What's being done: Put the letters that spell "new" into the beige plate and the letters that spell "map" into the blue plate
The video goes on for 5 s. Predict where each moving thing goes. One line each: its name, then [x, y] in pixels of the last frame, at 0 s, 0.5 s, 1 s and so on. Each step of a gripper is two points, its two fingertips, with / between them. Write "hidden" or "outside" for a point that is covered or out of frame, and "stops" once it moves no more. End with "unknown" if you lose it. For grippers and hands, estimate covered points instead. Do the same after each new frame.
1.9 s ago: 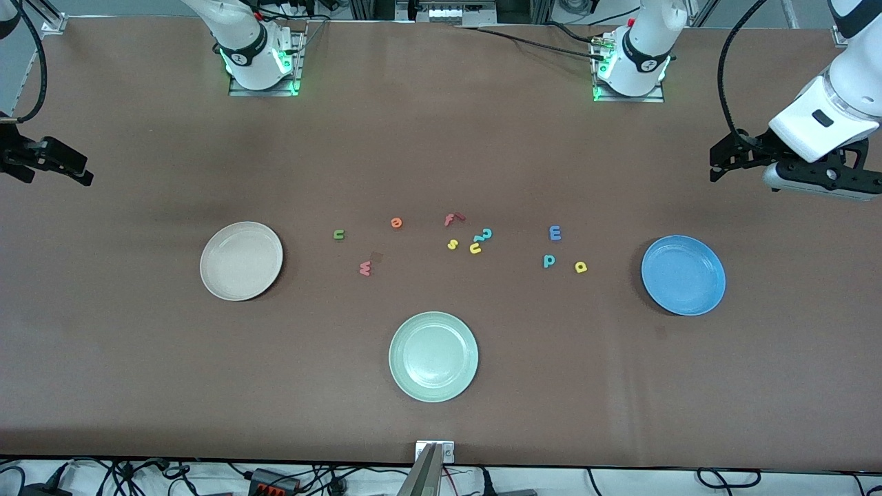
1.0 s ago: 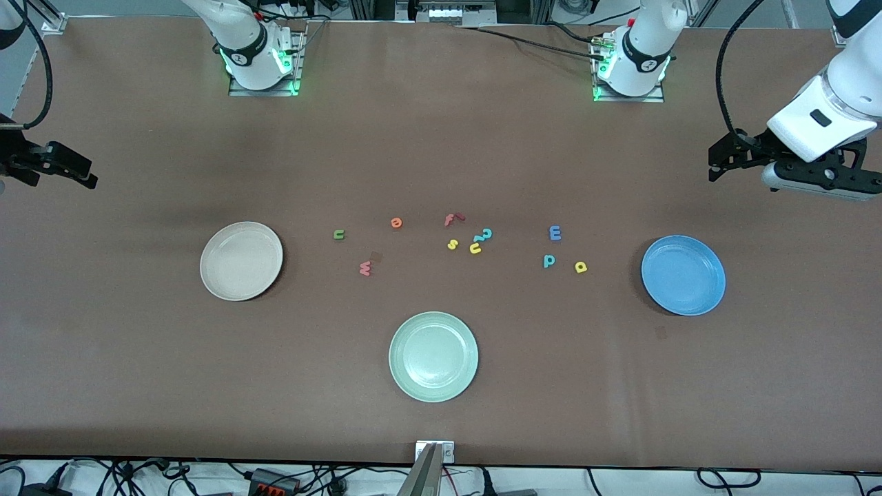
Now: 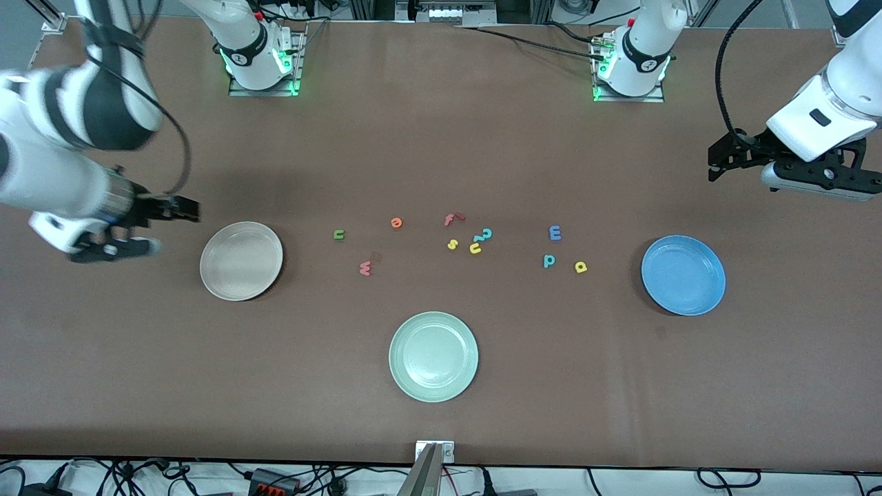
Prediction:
robot's right gripper: [153, 224]/[198, 219] [257, 245]/[296, 238] [297, 238]/[334, 237] [323, 236]/[354, 237] [326, 238]/[354, 239] [327, 238]/[352, 238] [327, 235]/[350, 235] [332, 234]/[346, 235] [332, 236]/[343, 237] [275, 260]/[285, 261] [249, 263]/[259, 264]

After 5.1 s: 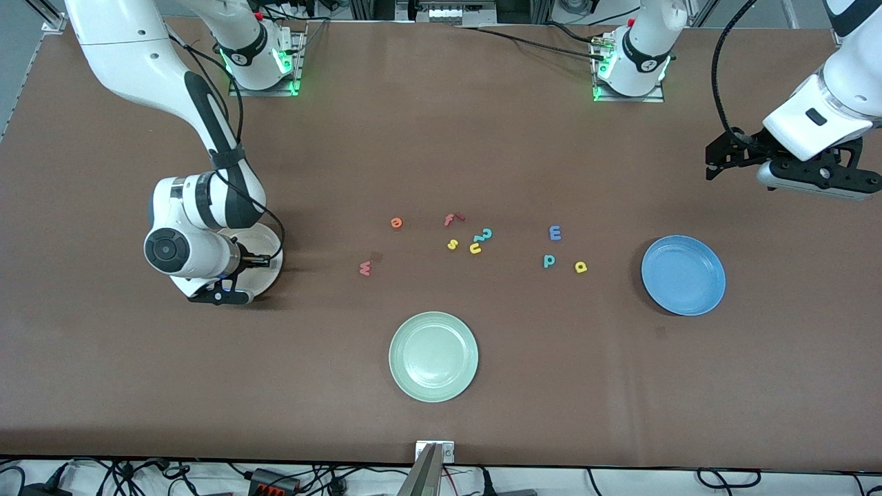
teal letter p: [549, 260] [549, 260] [549, 260] [549, 260] hidden hidden hidden hidden hidden [659, 277] [659, 277]
robot's left gripper: [709, 176]/[765, 186] [699, 172]/[753, 182] [623, 209]/[668, 222] [559, 247]/[598, 254] [537, 255]/[571, 262] [537, 257]/[557, 261] [549, 259]/[560, 261] [631, 267]/[643, 270] [656, 272]/[672, 276] [611, 268]/[649, 277] [570, 268]/[605, 264]
robot's right gripper: [249, 262]/[259, 263] [231, 265]/[261, 267] [244, 257]/[282, 259] [320, 236]/[358, 239] [355, 230]/[391, 233] [374, 221]/[408, 223] [379, 220]/[412, 218] [382, 222]/[408, 221] [387, 223]/[405, 222] [387, 227]/[397, 226] [362, 240]/[372, 241]

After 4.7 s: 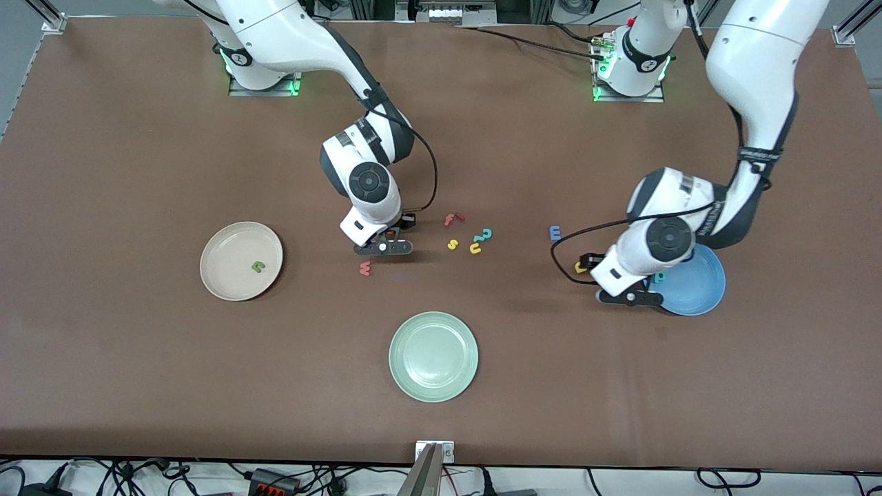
yellow letter a: [580, 267] hidden hidden hidden hidden hidden hidden [675, 255] stops
robot's left gripper: [588, 266]/[626, 267] [572, 268]/[599, 264] [577, 267]/[590, 266] [596, 264]/[607, 263] [681, 261]/[692, 263] [667, 257]/[687, 261] [608, 241]/[646, 250] [542, 228]/[578, 233] [544, 232]/[573, 235] [554, 236]/[564, 236] [576, 242]/[587, 242]
robot's right gripper: [384, 230]/[394, 230] [321, 247]/[332, 248] [250, 253]/[261, 254] [222, 257]/[232, 258] [223, 264]/[238, 266] [226, 270]/[263, 269] [289, 257]/[327, 258] [325, 260]/[354, 262] [346, 269]/[374, 271] [354, 271]/[370, 272] [345, 276]/[356, 276]

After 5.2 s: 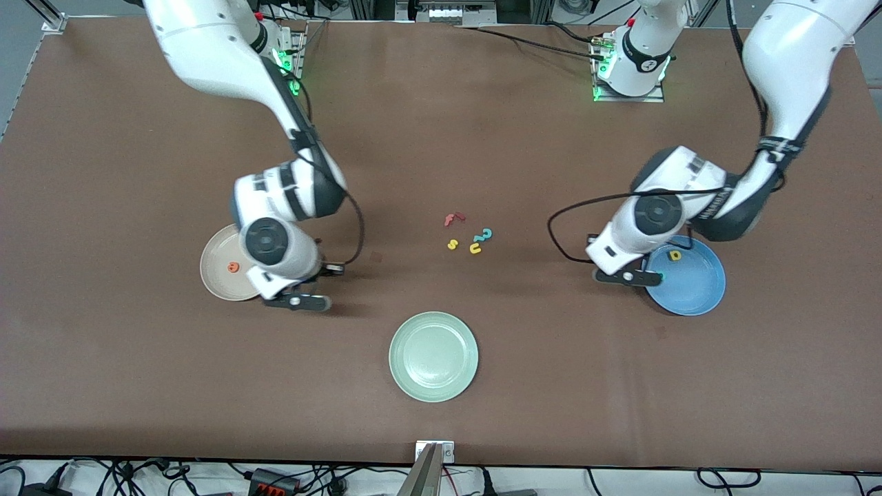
robot's left gripper: [607, 249]/[619, 250] [681, 265]/[692, 267] [682, 276]/[699, 280] [672, 271]/[711, 283] [686, 240]/[732, 255] [707, 216]/[760, 226] [734, 203]/[791, 209] [726, 188]/[783, 194] stops
robot's right gripper: [315, 272]/[326, 273] [244, 252]/[255, 253] [232, 247]/[242, 248] [224, 251]/[247, 253] [178, 252]/[219, 258] [96, 236]/[143, 247] [18, 216]/[69, 226] outside/[51, 213] [18, 182]/[73, 188] [25, 167]/[79, 173] [21, 170]/[76, 176]

